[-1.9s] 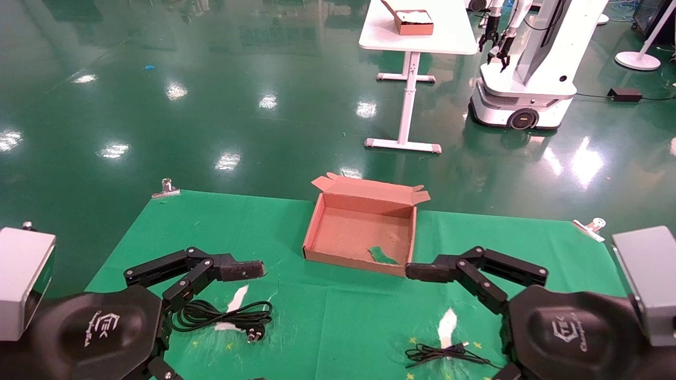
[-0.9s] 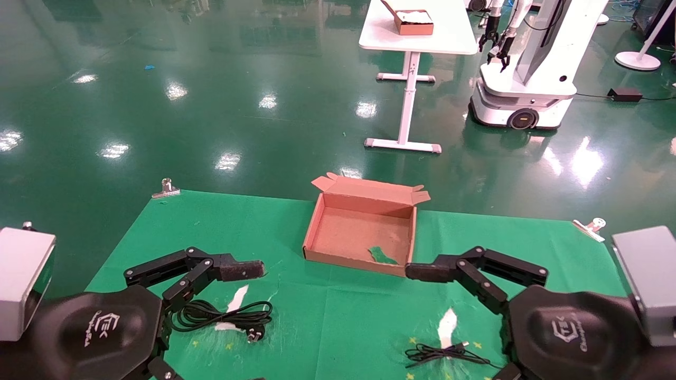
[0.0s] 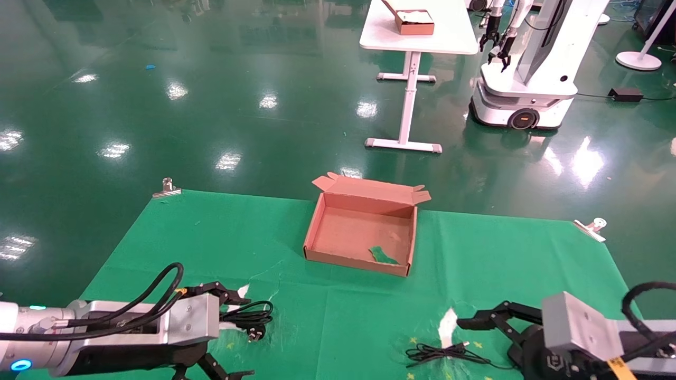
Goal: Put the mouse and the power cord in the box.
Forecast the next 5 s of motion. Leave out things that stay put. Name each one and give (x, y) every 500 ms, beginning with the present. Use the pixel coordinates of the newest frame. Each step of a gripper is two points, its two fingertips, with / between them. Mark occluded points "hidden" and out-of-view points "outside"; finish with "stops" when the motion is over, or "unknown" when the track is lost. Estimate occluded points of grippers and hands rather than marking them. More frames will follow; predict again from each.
robot's left gripper: (245, 373)/(247, 317) (224, 348)/(226, 302) (221, 334)/(222, 292) (223, 329)/(224, 289) (221, 322)/(222, 282) (222, 324)/(223, 284) (222, 324)/(223, 284) (222, 324)/(223, 284) (222, 322)/(223, 286) (224, 315)/(224, 293) (225, 308)/(225, 300)
robot's right gripper: outside/(461, 325) outside/(463, 322) outside/(459, 326) outside/(455, 326) outside/(452, 329) outside/(458, 343) (449, 369)/(440, 322) (448, 366)/(438, 322) (446, 365)/(437, 324) (443, 359)/(437, 331) (440, 350)/(437, 341)

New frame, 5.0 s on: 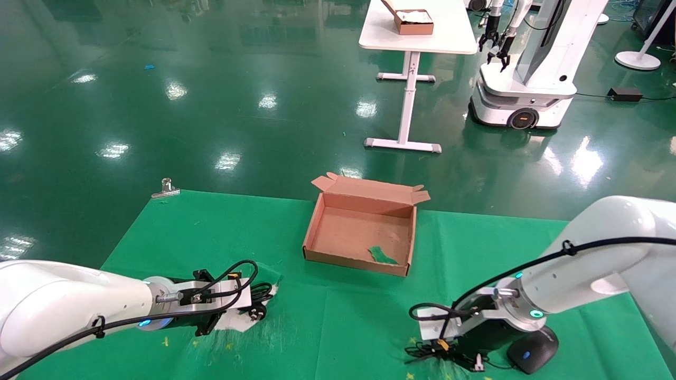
black coiled power cord: (226, 305) (226, 305) (257, 247) (382, 231) (371, 241) (360, 251) stops
black wired mouse: (531, 349) (531, 349) (538, 329) (518, 299) (502, 283) (486, 267) (452, 239) (386, 220) (368, 227) (361, 232) (365, 233)
robot's left gripper: (225, 308)/(225, 300) (225, 301)/(225, 297) (267, 248)/(267, 243) (355, 225)/(355, 221) (362, 233)/(362, 229) (320, 203)/(318, 192) (231, 184)/(221, 159) (226, 190)/(212, 155) stops
robot's right gripper: (440, 350)/(437, 341) (440, 345)/(439, 341) (462, 288)/(461, 285) (500, 248)/(499, 245) (509, 244)/(509, 241) (483, 215)/(483, 212) (425, 185)/(425, 182) (356, 170)/(355, 167) (339, 212)/(338, 210) (360, 221)/(359, 217) (357, 230)/(354, 218)

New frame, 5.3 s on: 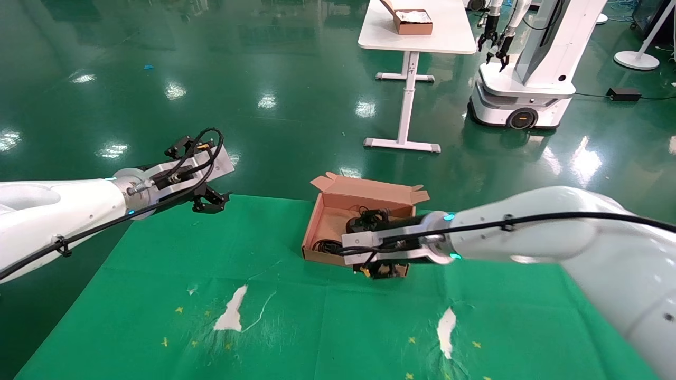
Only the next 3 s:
robot's left gripper: (226, 190)/(211, 154) (226, 192)/(211, 155) (237, 233)/(219, 199) (265, 279)/(246, 245) (287, 307)/(270, 265) (277, 345)/(268, 274) outside/(246, 289)
robot's right gripper: (352, 254)/(349, 233) (340, 289)/(347, 249) (345, 301)/(360, 251) (379, 324)/(392, 256) (412, 363)/(417, 272) stops

